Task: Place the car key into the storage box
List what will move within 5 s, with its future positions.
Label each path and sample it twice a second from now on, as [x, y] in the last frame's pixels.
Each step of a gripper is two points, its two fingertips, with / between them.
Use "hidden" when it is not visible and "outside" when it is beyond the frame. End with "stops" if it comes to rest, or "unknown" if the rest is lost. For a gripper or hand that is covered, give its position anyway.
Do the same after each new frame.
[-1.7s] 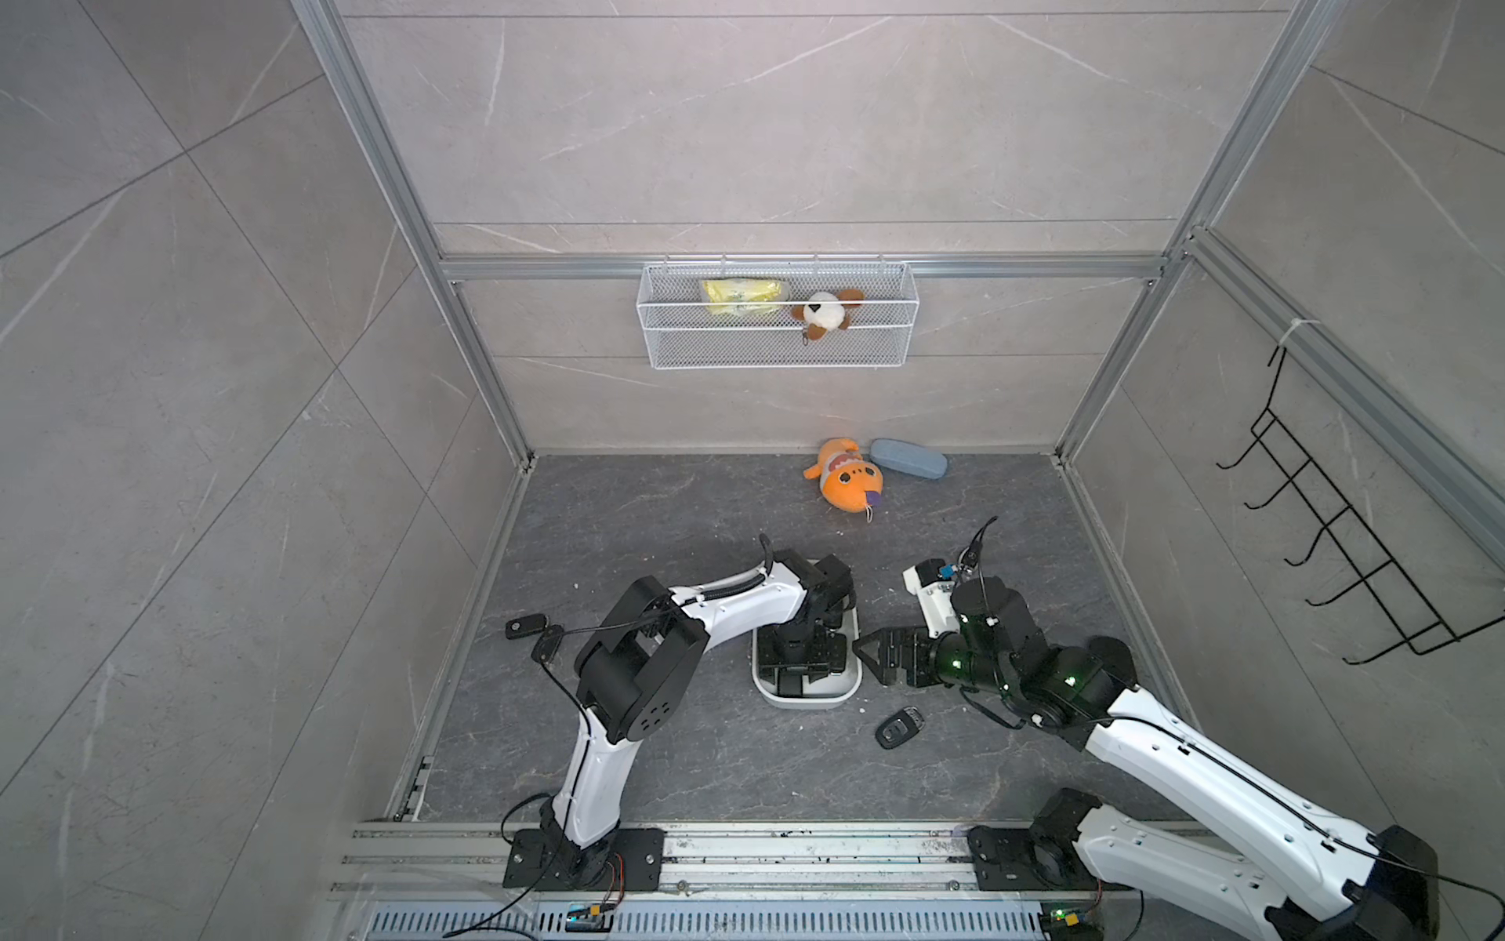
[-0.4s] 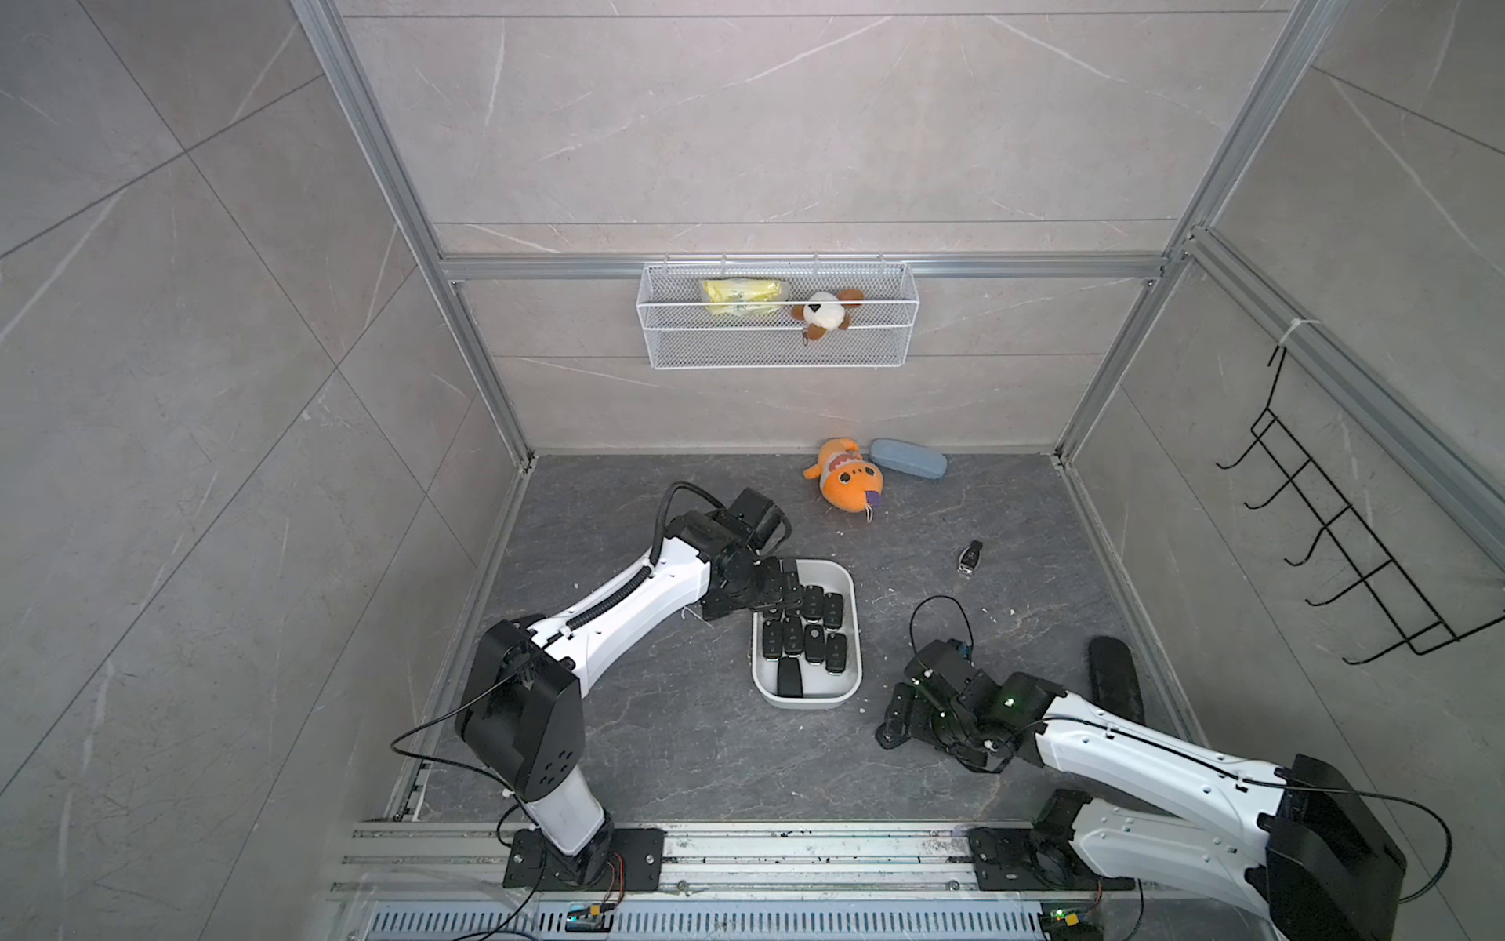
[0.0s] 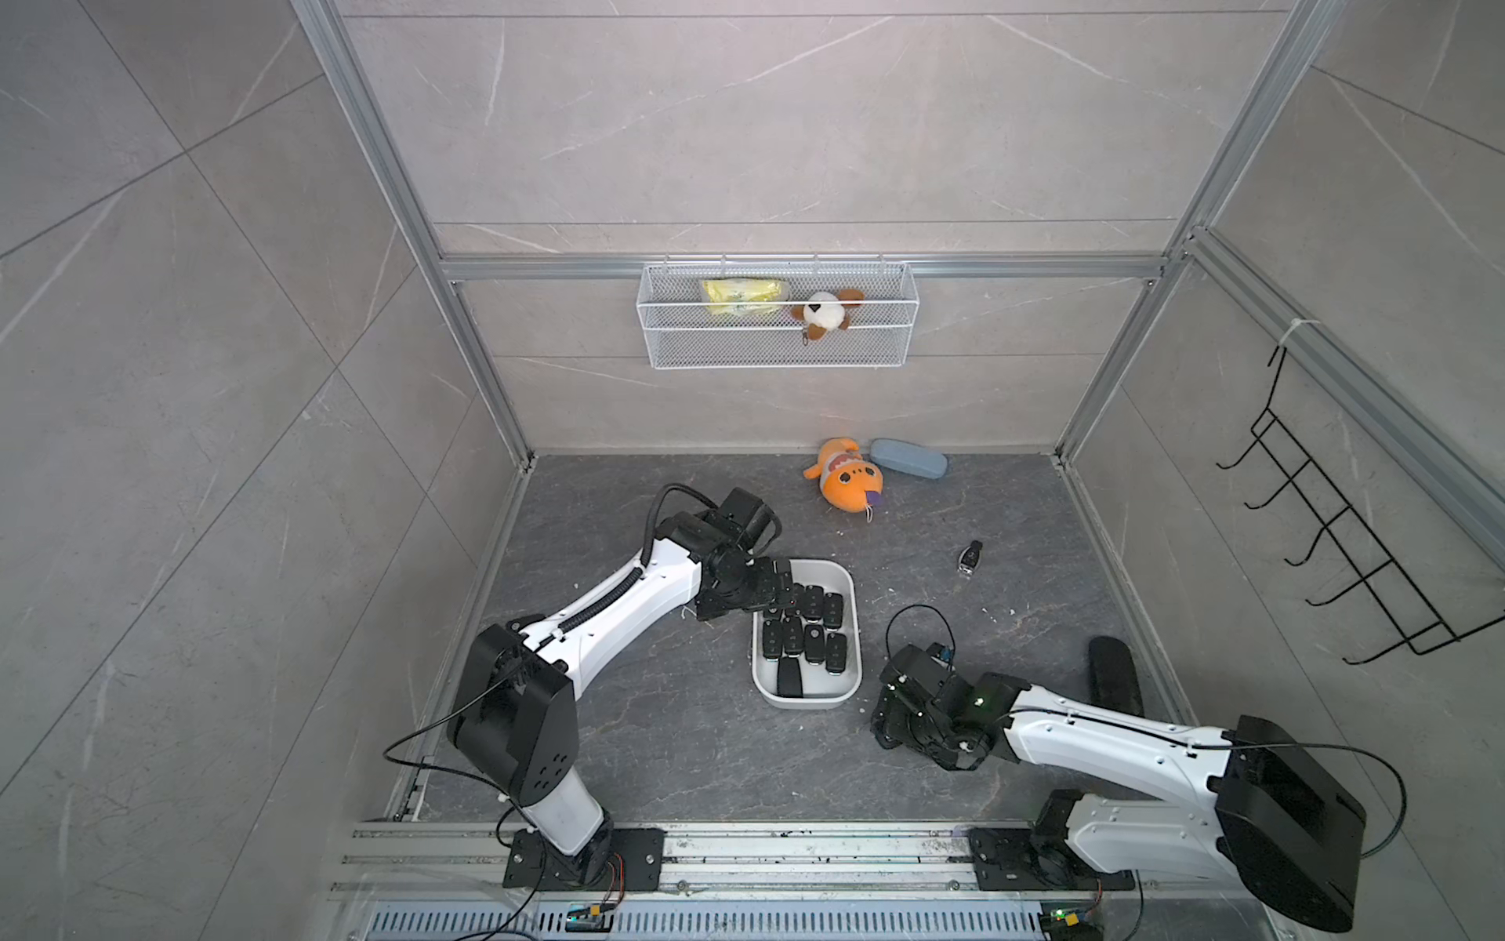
black car key with silver trim: [896, 729] hidden hidden hidden hidden hidden hidden [816, 682] stops
robot's left gripper: [731, 610]/[789, 600] [722, 616]/[779, 602] [724, 614]/[781, 600] [727, 612]/[783, 597] [728, 609]/[784, 595] [715, 600]/[769, 583] [701, 606]/[755, 586] stops
robot's right gripper: [873, 719]/[919, 740] [865, 724]/[907, 739] [870, 715]/[906, 725] [874, 715]/[903, 721] [886, 696]/[913, 701] [829, 651]/[857, 651] [807, 668]/[833, 668] [802, 681]/[828, 681] [798, 680]/[831, 680] [803, 665]/[829, 665] [798, 658]/[819, 656]

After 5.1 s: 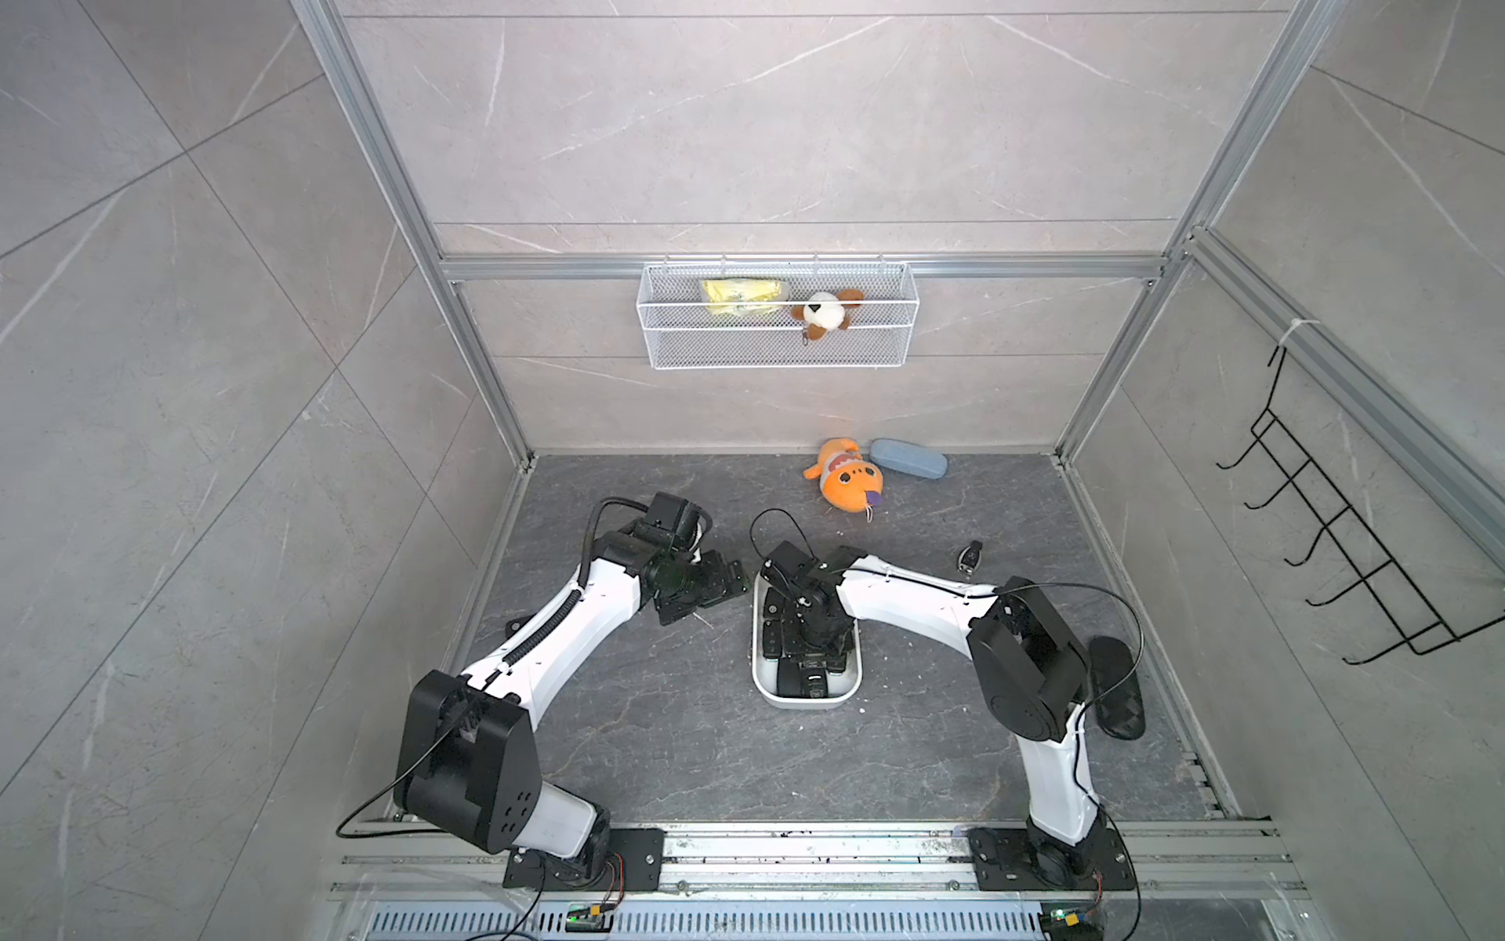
robot's left gripper: [697, 606]/[750, 585] [697, 606]/[750, 585] [683, 604]/[736, 582] [652, 596]/[708, 573] [590, 608]/[642, 574] [541, 623]/[587, 584] [525, 635]/[567, 594] [550, 630]/[590, 591] [559, 633]/[599, 598] [553, 652]/[594, 614] [529, 671]/[567, 634]
robot's right gripper: [798, 658]/[818, 657] [796, 650]/[819, 649] [783, 621]/[841, 620] [780, 597]/[836, 591] [759, 592]/[810, 582] [748, 591]/[797, 580] [742, 585]/[792, 574] [738, 584]/[788, 573] [746, 599]/[796, 588] stops

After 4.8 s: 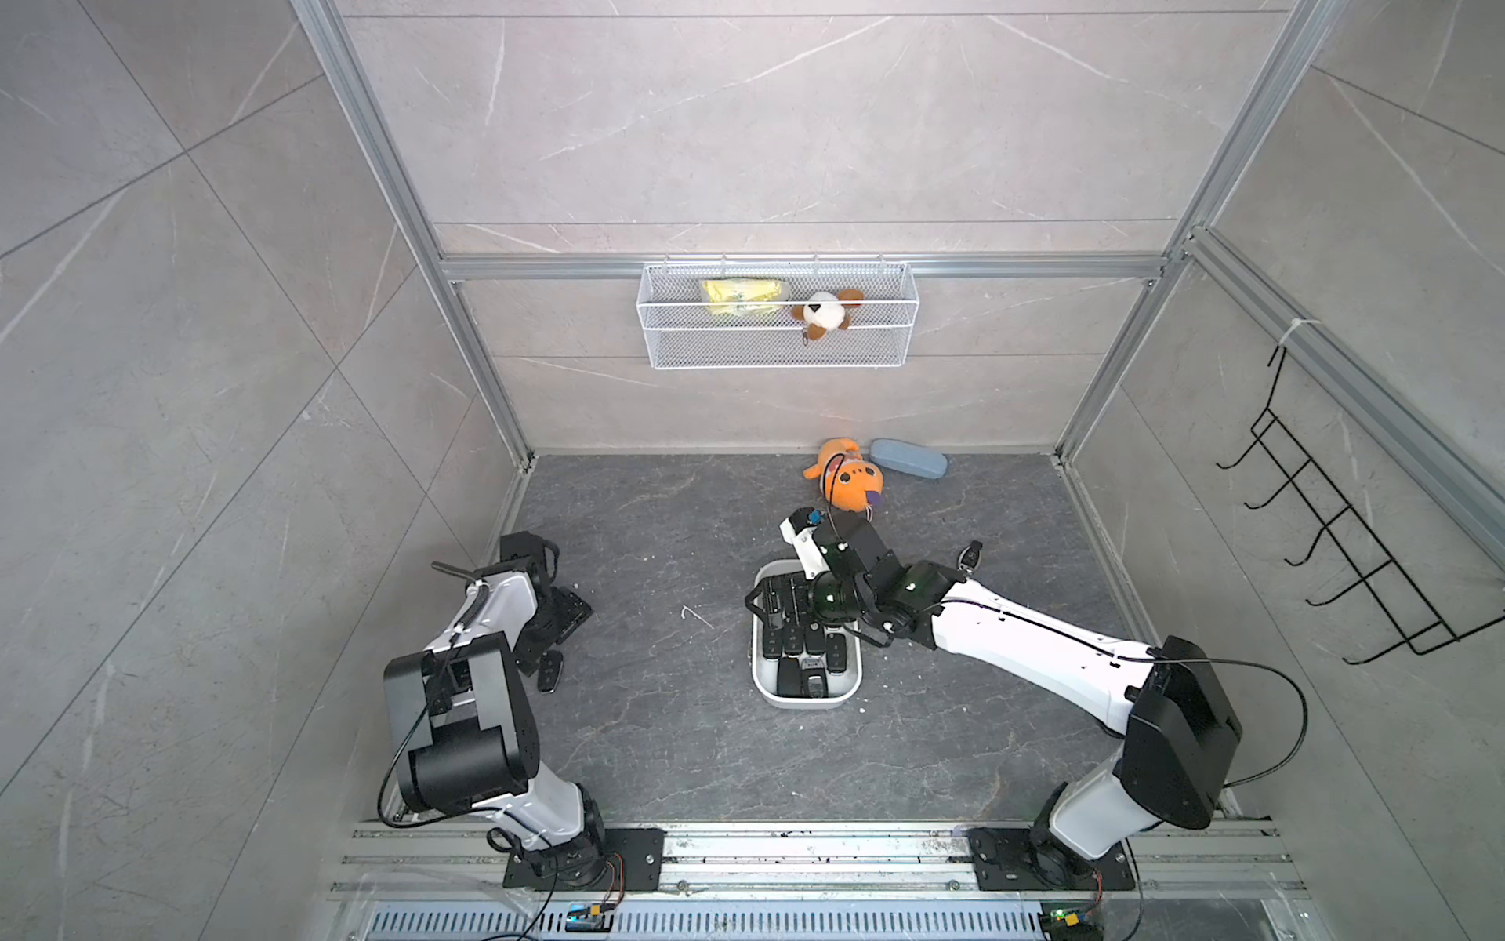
black car key fob: [550, 670] [561, 668] [572, 666] [574, 666] [574, 666] [587, 655] [603, 641] hidden hidden hidden hidden
robot's left gripper: [537, 664]/[575, 625] [531, 671]/[571, 636] [580, 648]/[619, 616] [574, 644]/[611, 611] [565, 668]/[590, 638] [568, 681]/[587, 658] [576, 665]/[590, 650] [651, 608]/[668, 598] [745, 596]/[765, 593] [773, 615]/[792, 615] [773, 618]/[798, 619]
robot's right gripper: [747, 602]/[796, 592] [752, 596]/[801, 587] [751, 596]/[799, 588] [751, 594]/[799, 586] [747, 594]/[792, 586] [739, 602]/[781, 592] [740, 598]/[782, 590] [778, 596]/[824, 592] [821, 606]/[872, 607] stops

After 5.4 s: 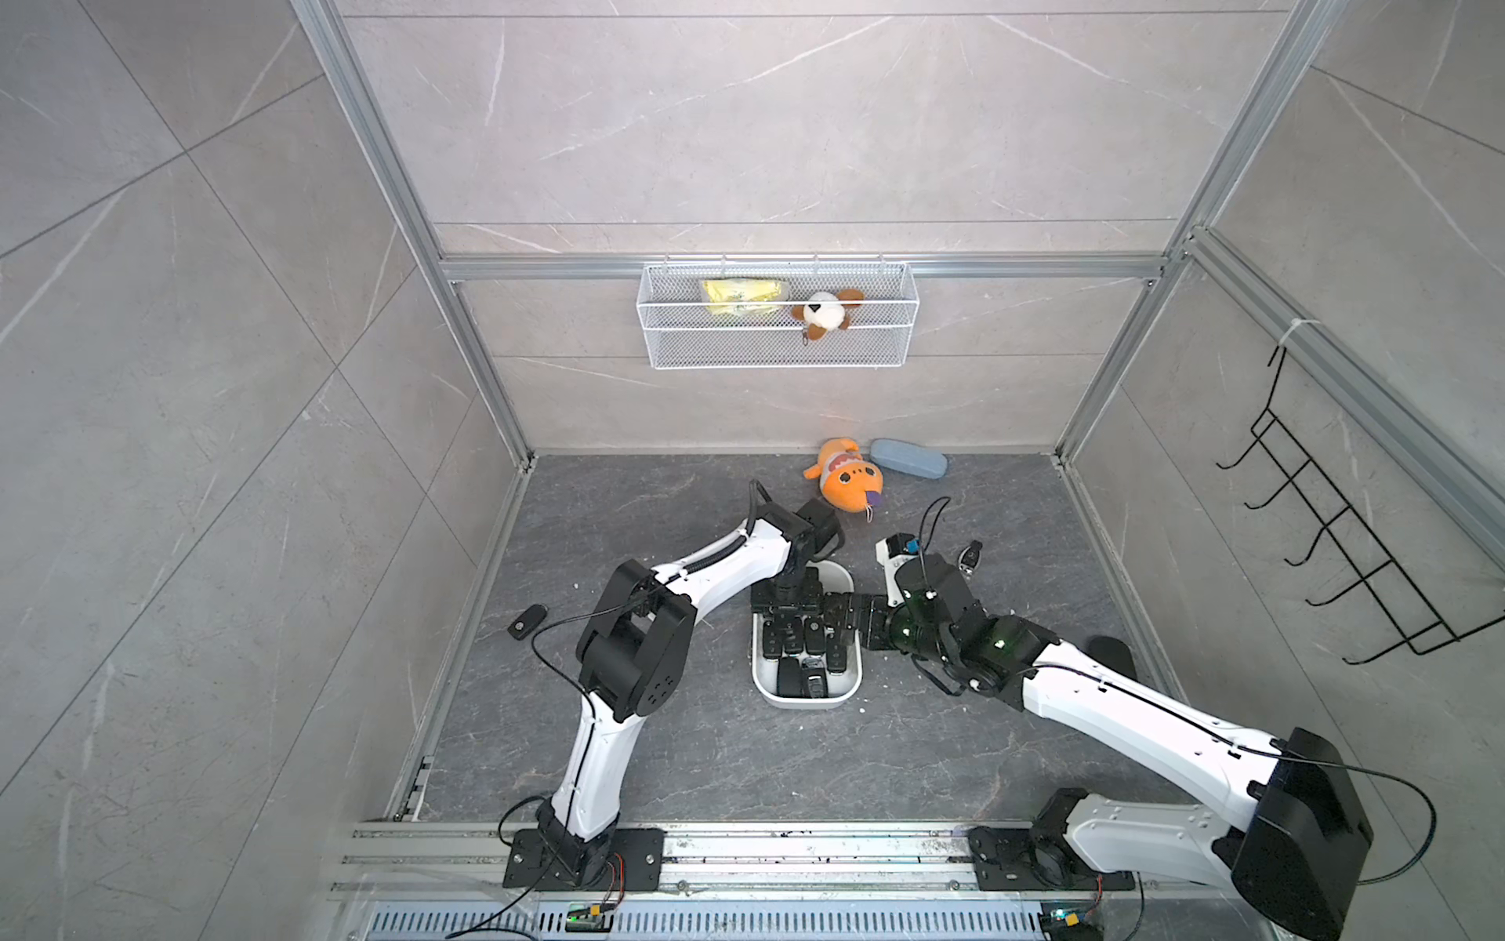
robot's left gripper: [768, 610]/[801, 611] [688, 573]/[745, 560] [576, 608]/[625, 573] [524, 641]/[549, 599] [526, 640]/[544, 599] [524, 636]/[537, 606] [523, 628]/[532, 610] [525, 634]/[534, 617] [590, 601]/[604, 587] [687, 571]/[704, 560] [777, 602]/[797, 598]
robot's right gripper: [825, 608]/[877, 610] [778, 589]/[825, 585] [728, 581]/[775, 570] [702, 590]/[747, 574] [696, 593]/[742, 576] [697, 594]/[744, 577] [697, 595]/[744, 577] [705, 605]/[753, 588] [738, 607]/[788, 593] [793, 609]/[847, 601] [842, 615]/[899, 611]

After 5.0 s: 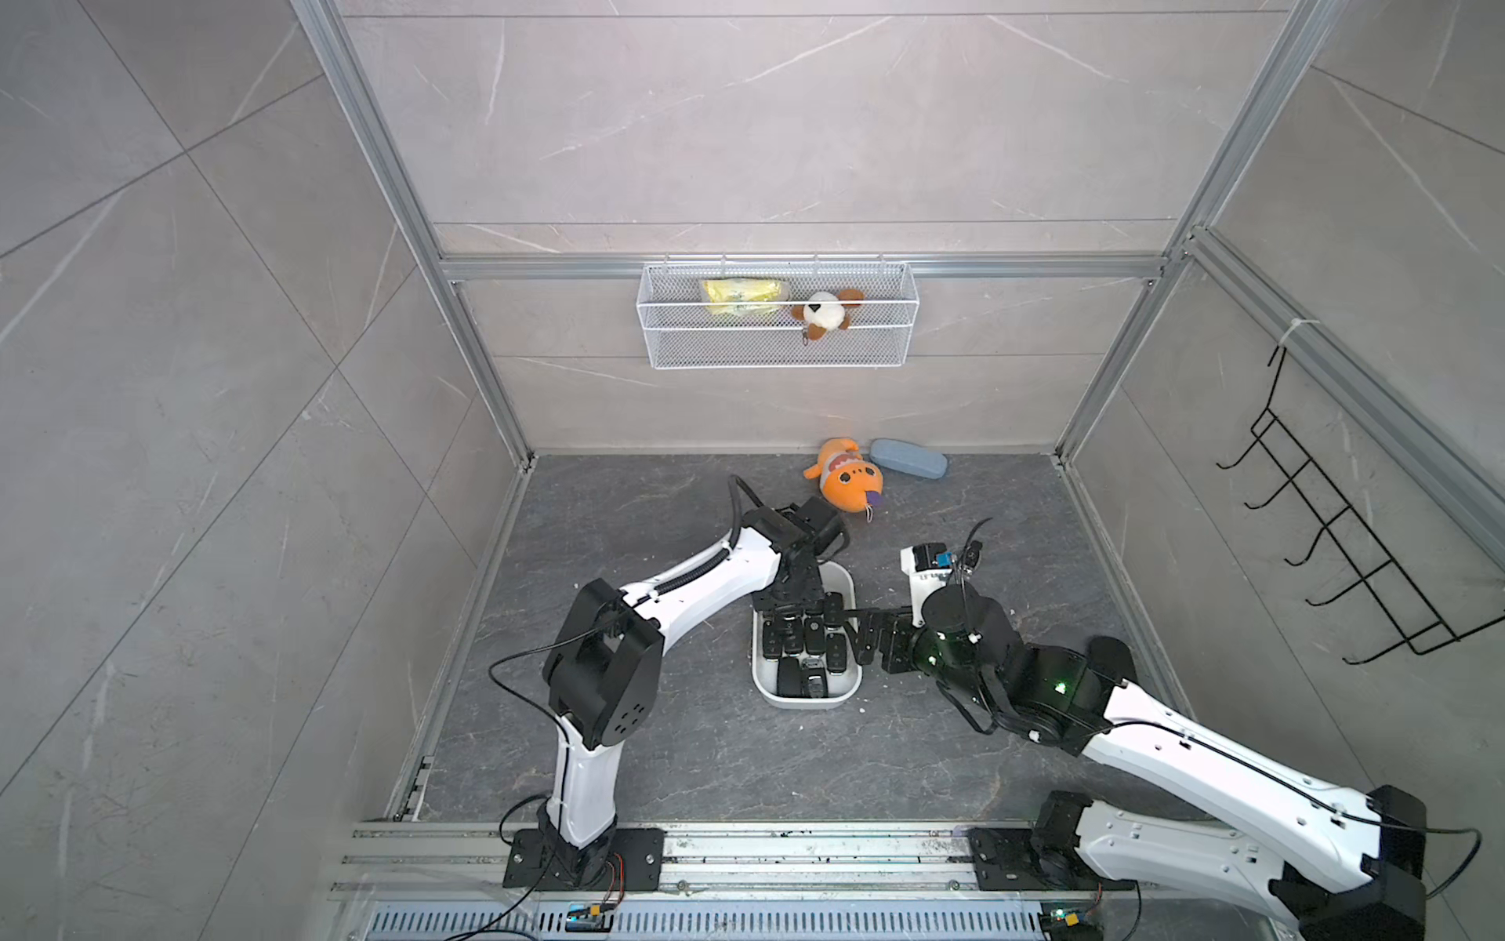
robot's left gripper: [777, 602]/[797, 598] [804, 615]/[824, 613] [810, 618]/[829, 617] [808, 619]/[834, 618] [808, 599]/[841, 597] [774, 577]/[831, 570] [759, 559]/[821, 551] [740, 560]/[801, 551] stops
robot's right gripper: [842, 615]/[899, 611] [866, 624]/[925, 624] [871, 629]/[930, 629] [874, 627]/[933, 628] [903, 611]/[969, 619] [927, 577]/[993, 594] [939, 549]/[988, 572] [948, 542]/[986, 562] [951, 551]/[981, 565] stops

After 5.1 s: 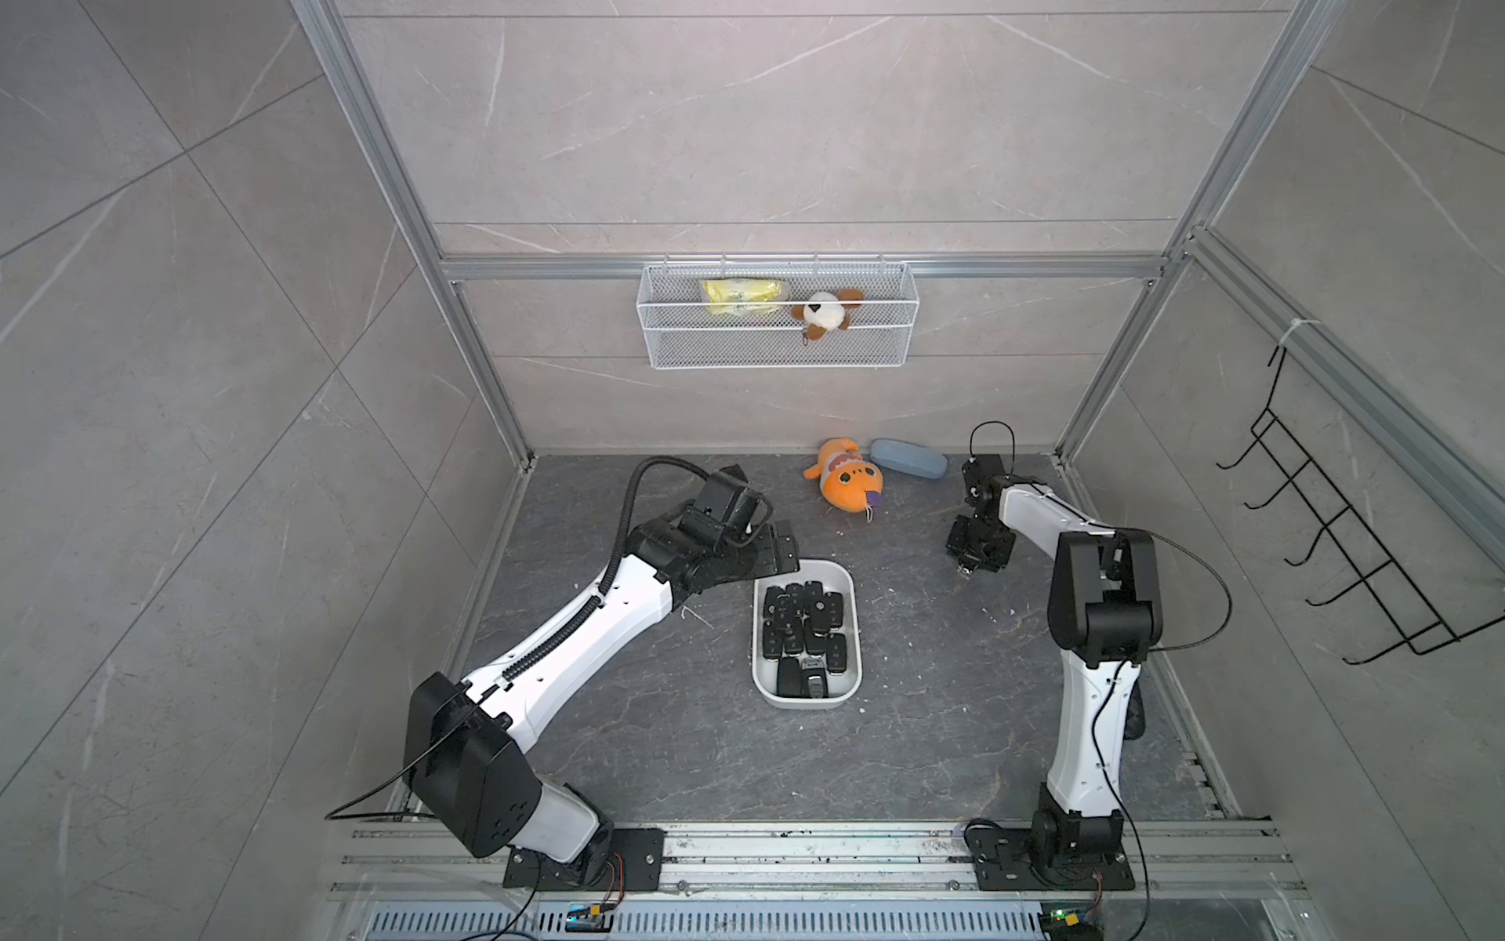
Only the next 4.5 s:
black car key with ring: [969, 558] [962, 561] hidden hidden hidden [811, 661] stops
robot's left gripper: [738, 560]/[797, 549] [735, 557]/[793, 545] [730, 555]/[786, 539] [704, 555]/[759, 535] [696, 564]/[752, 542] [696, 564]/[751, 542] [695, 562]/[750, 540] [669, 540]/[727, 519] [555, 590]/[612, 564] [546, 585]/[602, 567]
robot's right gripper: [959, 558]/[981, 567] [956, 564]/[976, 570] [916, 557]/[938, 563] [834, 606]/[857, 607] [794, 655]/[816, 654] [792, 660]/[817, 660] [785, 637]/[828, 636] [833, 560]/[898, 555] [934, 550]/[1001, 552] [975, 579]/[1036, 589]

